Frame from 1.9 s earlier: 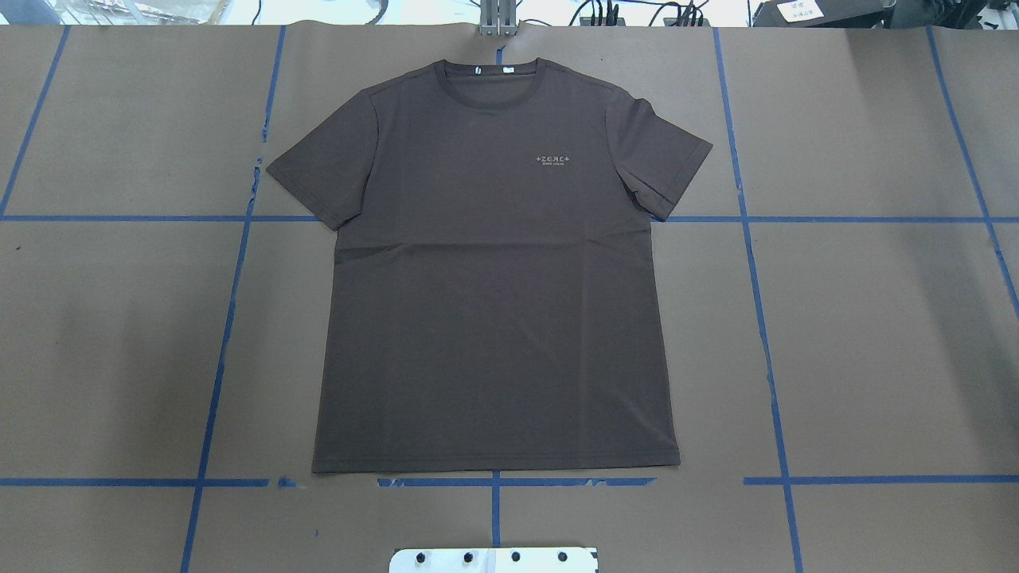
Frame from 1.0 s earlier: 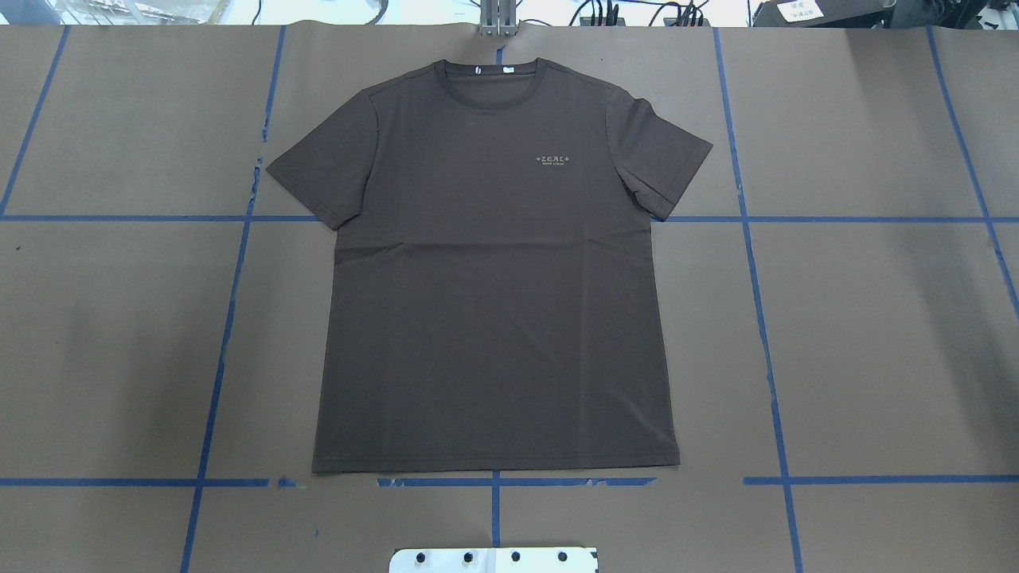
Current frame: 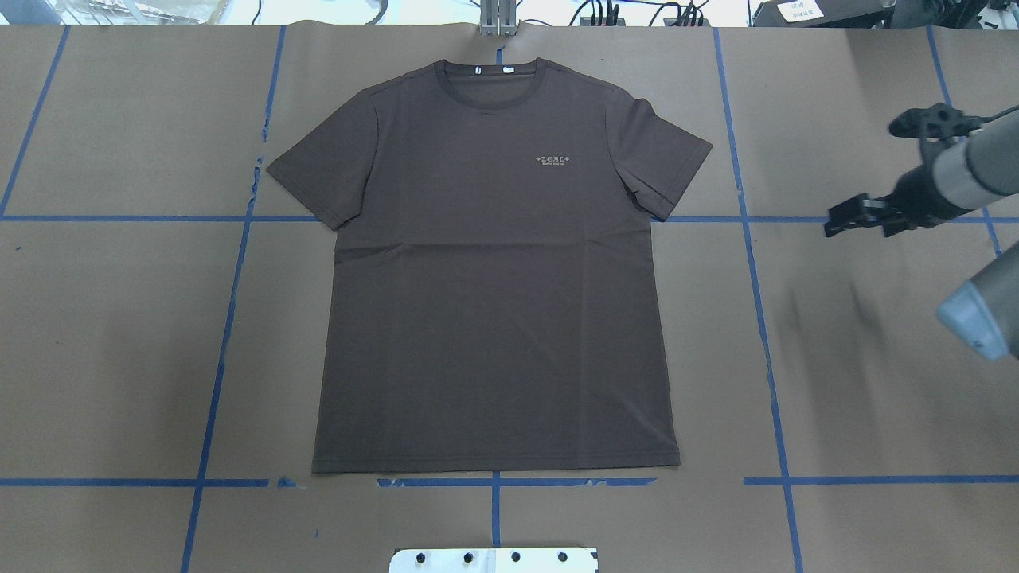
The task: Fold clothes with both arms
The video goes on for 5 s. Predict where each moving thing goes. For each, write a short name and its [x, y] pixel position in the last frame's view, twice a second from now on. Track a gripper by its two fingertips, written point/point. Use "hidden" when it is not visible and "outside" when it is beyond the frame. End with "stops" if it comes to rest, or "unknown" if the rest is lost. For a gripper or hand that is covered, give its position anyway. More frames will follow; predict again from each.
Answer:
robot's left gripper: outside outside outside outside outside outside outside outside outside outside [76, 135]/[122, 139]
robot's right gripper: [823, 229]/[877, 228] [710, 157]/[761, 160] [689, 116]/[734, 125] [692, 126]/[732, 135] [691, 140]/[724, 146] [702, 142]/[708, 143] [692, 131]/[693, 131] [624, 107]/[624, 108] [586, 115]/[587, 116] [559, 117]/[572, 121] [559, 118]/[612, 134]

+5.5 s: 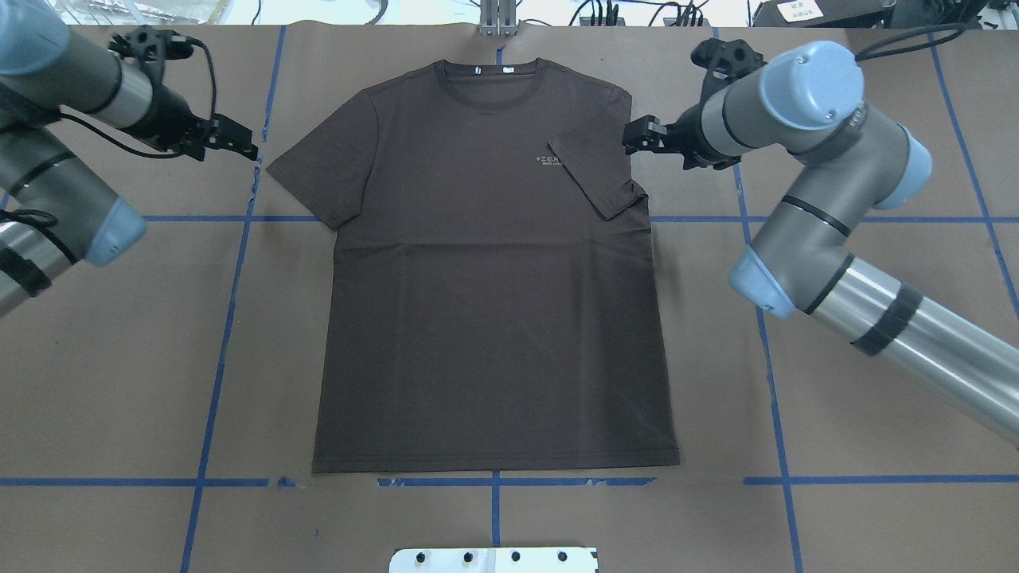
robot's left gripper: [206, 157]/[254, 156] [235, 161]/[281, 155] [256, 164]/[292, 160] [259, 167]/[293, 163] [261, 171]/[294, 167] [265, 173]/[293, 170] [285, 168]/[286, 168] [310, 149]/[311, 149] [369, 135]/[370, 135] [400, 153]/[404, 152] [399, 154]/[436, 143]
robot's right gripper: [630, 149]/[682, 163] [670, 171]/[721, 181] [675, 174]/[726, 184] [671, 181]/[722, 190] [669, 184]/[720, 193] [668, 184]/[719, 193] [669, 185]/[719, 193] [670, 184]/[721, 191] [673, 184]/[725, 189] [674, 181]/[725, 186] [652, 179]/[703, 192]

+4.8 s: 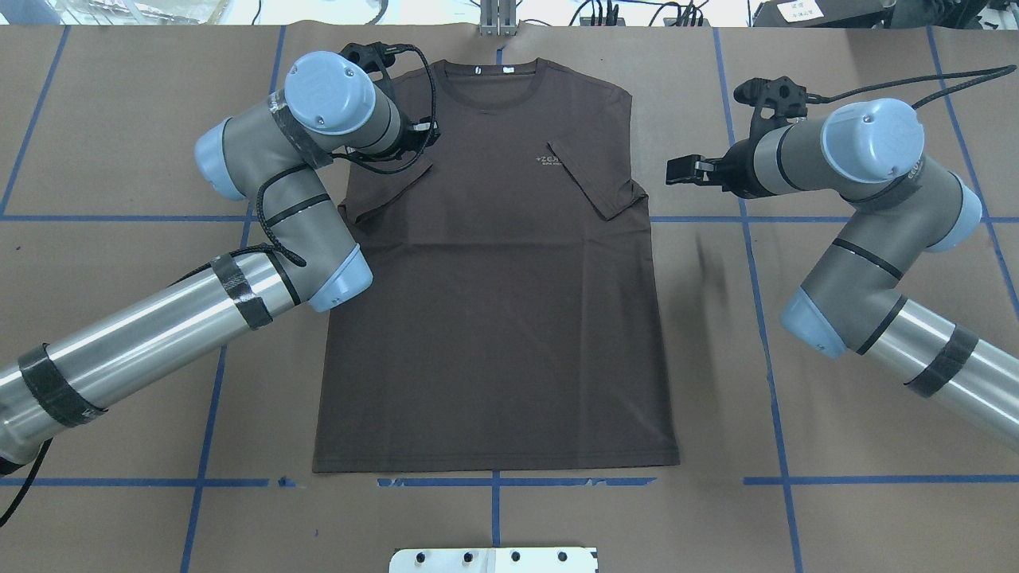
robot's left gripper: [402, 153]/[421, 148] [366, 173]/[413, 159] [334, 194]/[378, 181] [337, 196]/[381, 183] [338, 197]/[383, 184] [339, 198]/[383, 185] [339, 199]/[383, 186] [339, 200]/[384, 186] [352, 242]/[399, 228] [346, 377]/[404, 349] [323, 461]/[377, 432]
robot's right gripper: [668, 178]/[720, 185] [624, 212]/[677, 232] [574, 348]/[630, 374] [605, 418]/[654, 449] [646, 427]/[701, 464] [644, 434]/[694, 469] [654, 440]/[683, 461] [667, 449]/[668, 450] [659, 446]/[661, 447] [640, 446]/[642, 447] [640, 448]/[642, 449]

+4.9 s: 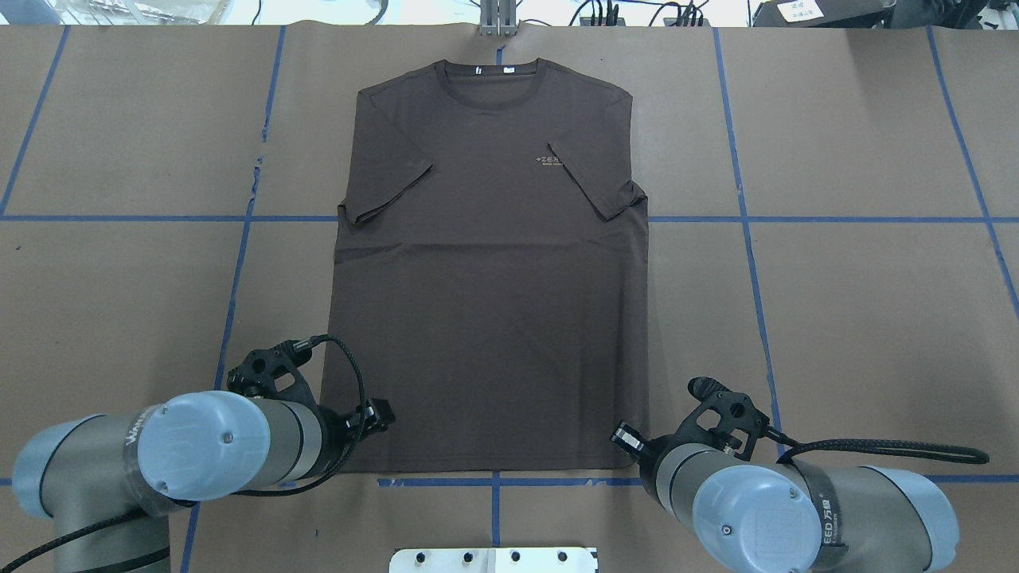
dark brown T-shirt: [492, 271] [492, 271] [494, 271] [494, 271] [494, 271] [494, 271] [494, 271] [494, 271] [494, 272] [494, 279] [493, 302]
robot's left gripper: [329, 453]/[385, 422] [312, 477]/[363, 450] [312, 480]/[358, 457] [314, 478]/[351, 459] [322, 472]/[342, 462] [314, 475]/[343, 460] [308, 475]/[337, 461] [312, 475]/[332, 465] [330, 470]/[331, 469] [319, 475]/[320, 474] [322, 481]/[324, 480]
robot's right gripper: [639, 448]/[641, 449] [645, 442]/[647, 443] [650, 440]/[651, 441] [649, 439]/[651, 441] [650, 439]/[651, 440] [651, 439]/[652, 440] [650, 438]/[651, 439] [650, 438]/[651, 439] [652, 437]/[653, 438] [662, 452]/[663, 453] [672, 477]/[674, 478]

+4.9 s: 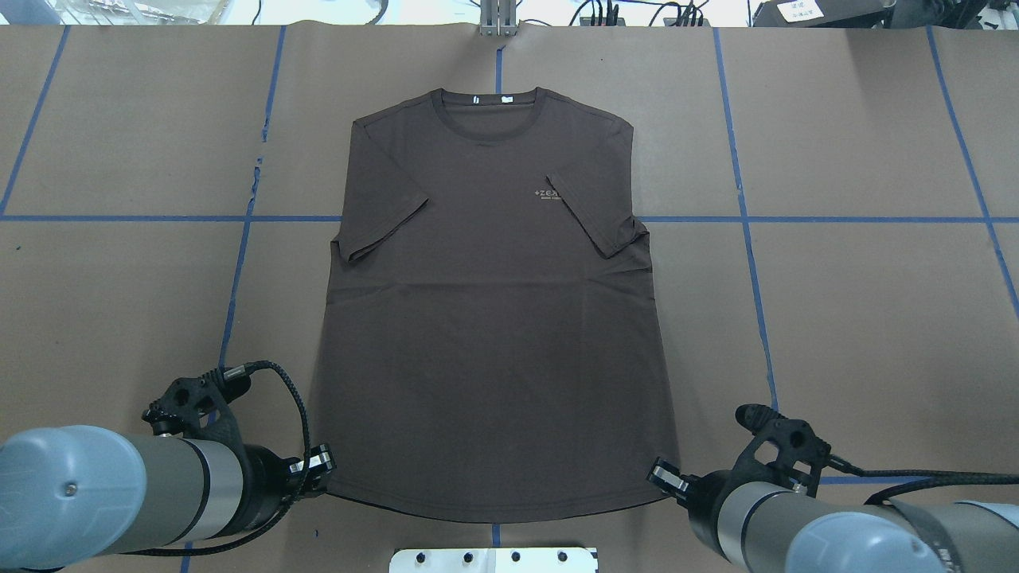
dark brown T-shirt: [494, 310] [492, 265] [491, 226] [489, 202] [490, 195] stops
robot's left gripper: [320, 484]/[321, 484] [318, 394]/[319, 394] [324, 245]/[325, 244] [322, 154]/[323, 153] [340, 116]/[341, 115] [342, 120]/[343, 119] [338, 123]/[340, 122] [340, 117]/[358, 108] stops
robot's right gripper: [670, 481]/[672, 482] [657, 370]/[658, 371] [658, 223]/[660, 224] [647, 132]/[648, 133] [635, 118]/[636, 118] [639, 123]/[640, 124] [631, 117]/[632, 118] [628, 110]/[631, 113] [644, 143]/[658, 153] [639, 234]/[660, 250] [639, 258]/[663, 279]

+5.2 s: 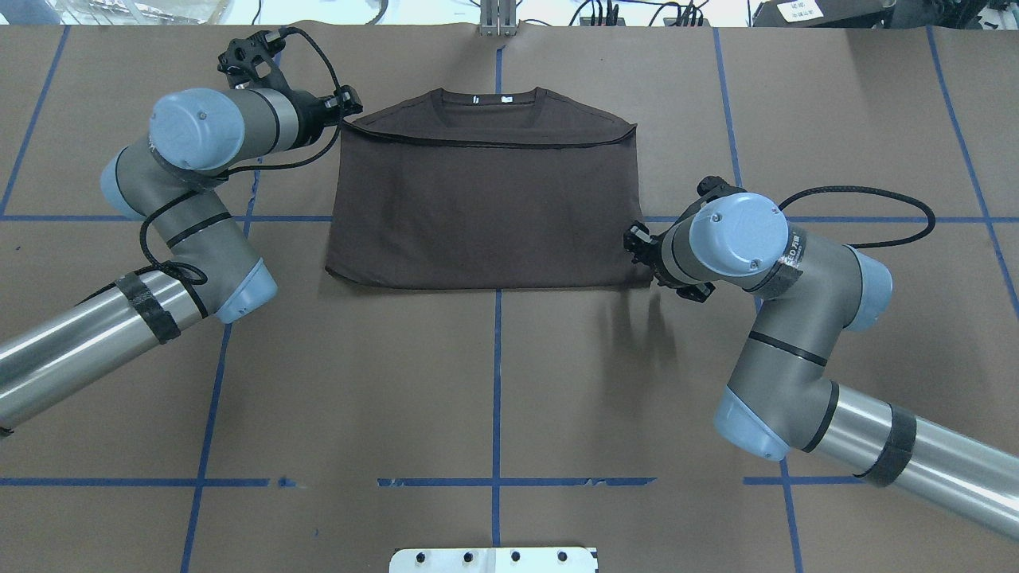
dark brown T-shirt: [490, 193] [490, 193] [490, 193] [522, 248] [555, 304] [581, 374] [586, 398] stops
robot's left gripper: [337, 118]/[359, 107] [335, 119]/[360, 106] [335, 119]/[360, 106] [338, 118]/[362, 106] [368, 113]/[395, 98] [392, 146]/[428, 111] [387, 240]/[422, 196] [388, 320]/[427, 283] [376, 358]/[417, 325] [383, 385]/[417, 360] [385, 379]/[409, 361]
robot's right gripper: [638, 259]/[662, 280] [633, 259]/[657, 279] [642, 263]/[649, 269] [648, 267]/[649, 268] [670, 393]/[672, 394] outside [666, 506]/[713, 536] [660, 364]/[712, 409] [660, 322]/[709, 369] [656, 312]/[706, 360] [656, 312]/[706, 359]

